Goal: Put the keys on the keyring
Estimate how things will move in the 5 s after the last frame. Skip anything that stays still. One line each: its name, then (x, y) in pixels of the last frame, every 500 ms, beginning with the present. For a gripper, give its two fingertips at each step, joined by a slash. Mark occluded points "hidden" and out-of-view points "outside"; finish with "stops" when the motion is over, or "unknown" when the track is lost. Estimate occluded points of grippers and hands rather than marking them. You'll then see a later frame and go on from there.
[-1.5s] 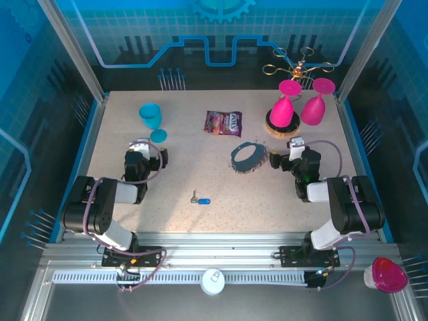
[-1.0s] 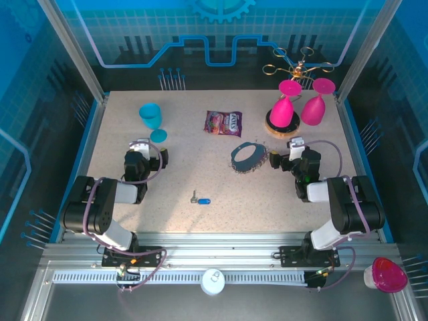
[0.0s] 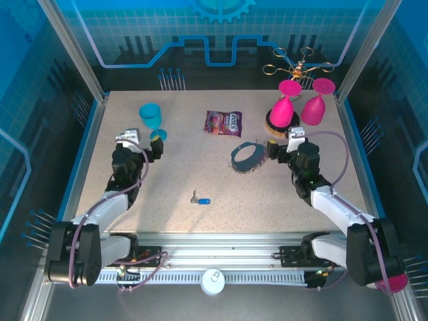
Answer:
metal plate with keyrings: (249, 157) (249, 157) (249, 157) (249, 157) (249, 157) (249, 157) (249, 157) (249, 157) (248, 157) (231, 159) (216, 157)
robot's left gripper: (132, 138)/(156, 137) (181, 147)/(200, 149) (213, 152)/(225, 158) (225, 153)/(234, 159) (229, 161)/(234, 163) (230, 162)/(233, 163) (230, 162)/(233, 163) (229, 162)/(233, 164) (231, 164)/(231, 164) (210, 164)/(210, 164) (195, 161)/(195, 161)
robot's right gripper: (272, 140)/(293, 137) (272, 163)/(286, 167) (267, 168)/(279, 171) (269, 170)/(281, 173) (270, 171)/(282, 174) (271, 173)/(283, 176) (271, 174)/(283, 177) (271, 175)/(284, 178) (272, 175)/(284, 178) (269, 175)/(280, 177) (250, 175)/(263, 173)

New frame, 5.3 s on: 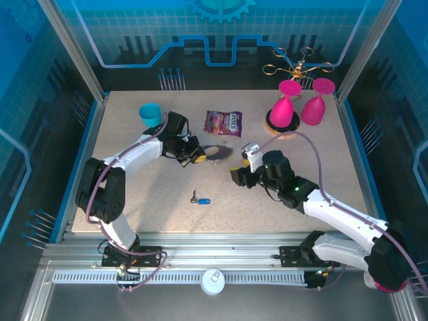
metal plate with keyrings: (215, 153) (213, 159) (211, 165) (209, 170) (210, 168) (216, 169) (217, 170) (223, 173) (217, 171) (213, 174) (217, 177)
robot's left gripper: (204, 158)/(204, 158) (209, 148)/(209, 148) (211, 148)/(211, 148) (211, 149)/(212, 149) (209, 151)/(213, 145) (183, 131)/(198, 131) (203, 145)/(207, 159) (212, 154)/(213, 164) (216, 157)/(216, 161) (216, 158)/(216, 158) (215, 161)/(215, 161)
robot's right gripper: (232, 169)/(242, 162) (219, 167)/(224, 157) (216, 159)/(219, 152) (213, 153)/(216, 148) (212, 150)/(213, 150) (220, 149)/(220, 148) (220, 156)/(220, 155) (219, 157)/(219, 156) (218, 157)/(218, 156) (218, 159)/(218, 155) (223, 166)/(225, 157)

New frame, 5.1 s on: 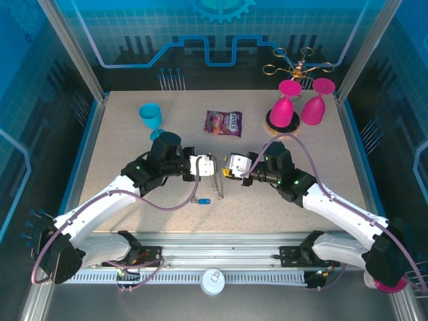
metal plate with keyrings: (217, 177) (221, 180) (216, 180) (216, 181) (218, 184) (222, 186) (220, 187) (212, 183) stops
robot's left gripper: (214, 162)/(214, 162) (213, 166)/(213, 166) (214, 167)/(214, 168) (209, 158)/(210, 167) (212, 165)/(213, 176) (215, 167)/(215, 174) (216, 170)/(216, 170) (213, 168)/(213, 168) (213, 171)/(213, 171) (212, 170)/(212, 170) (211, 167)/(211, 172)
robot's right gripper: (224, 169)/(225, 160) (219, 171)/(220, 165) (217, 169)/(217, 167) (221, 168)/(221, 167) (223, 167)/(223, 167) (220, 172)/(220, 171) (217, 172)/(217, 171) (219, 169)/(221, 162) (216, 172)/(217, 168) (215, 172)/(216, 169) (214, 171)/(214, 171)

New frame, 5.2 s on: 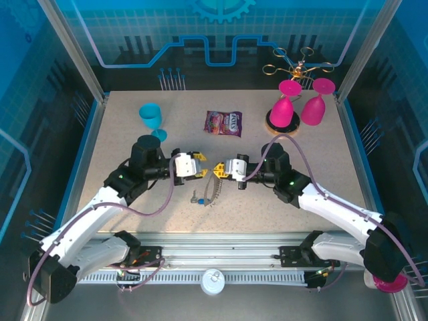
robot's left gripper: (206, 160)/(207, 169) (208, 164)/(209, 174) (210, 169)/(211, 175) (210, 169)/(210, 175) (210, 168)/(210, 176) (210, 172)/(210, 173) (209, 171)/(209, 172) (208, 171)/(208, 171) (208, 168)/(208, 174) (208, 170)/(208, 175) (207, 172)/(207, 172)

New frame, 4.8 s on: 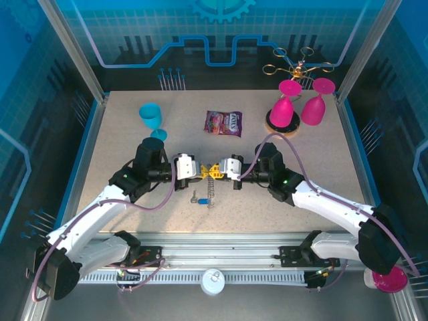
metal plate with keyrings: (211, 186) (203, 180) (192, 172) (189, 171) (185, 170) (185, 169) (184, 170) (195, 173) (198, 175) (201, 176) (206, 178)
key with blue tag: (200, 199) (200, 199) (200, 199) hidden hidden (201, 203) (224, 200) (235, 198) stops
robot's left gripper: (208, 173)/(208, 173) (200, 163)/(200, 163) (185, 158)/(185, 158) (172, 153)/(172, 153) (173, 153)/(173, 153) (173, 153)/(173, 153) (176, 155)/(177, 155) (189, 159)/(189, 159) (193, 159)/(193, 160) stops
robot's right gripper: (210, 172)/(210, 172) (220, 169)/(225, 157) (215, 181)/(221, 176) (200, 200)/(206, 192) (195, 202)/(199, 195) (198, 200)/(199, 198) (228, 195)/(228, 194) (241, 193)/(242, 192) stops

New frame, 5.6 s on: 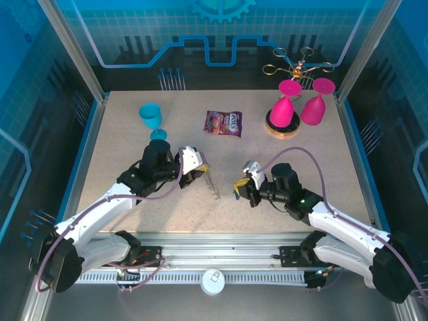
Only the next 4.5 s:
metal plate with keyrings: (211, 181) (213, 189) (213, 191) (214, 190) (214, 187) (214, 187) (218, 189) (221, 191) (217, 195) (213, 194)
key with blue tag: (237, 193) (225, 184) (220, 181) (218, 178) (218, 177) (217, 176) (220, 179) (221, 182) (220, 188) (214, 185)
robot's left gripper: (207, 167)/(207, 167) (213, 175)/(213, 175) (213, 176)/(213, 176) (213, 176)/(213, 176) (212, 174)/(212, 175) (212, 172)/(212, 172) (217, 175)/(217, 175) (219, 177)/(219, 177) (218, 173)/(219, 180) (216, 179)/(216, 179)
robot's right gripper: (235, 186)/(236, 185) (223, 178)/(224, 177) (219, 175)/(219, 175) (218, 175)/(218, 174) (219, 171)/(219, 171) (217, 170)/(221, 166) (226, 175)/(229, 165) (222, 182)/(222, 177) (221, 181)/(221, 180) (219, 181)/(219, 180)

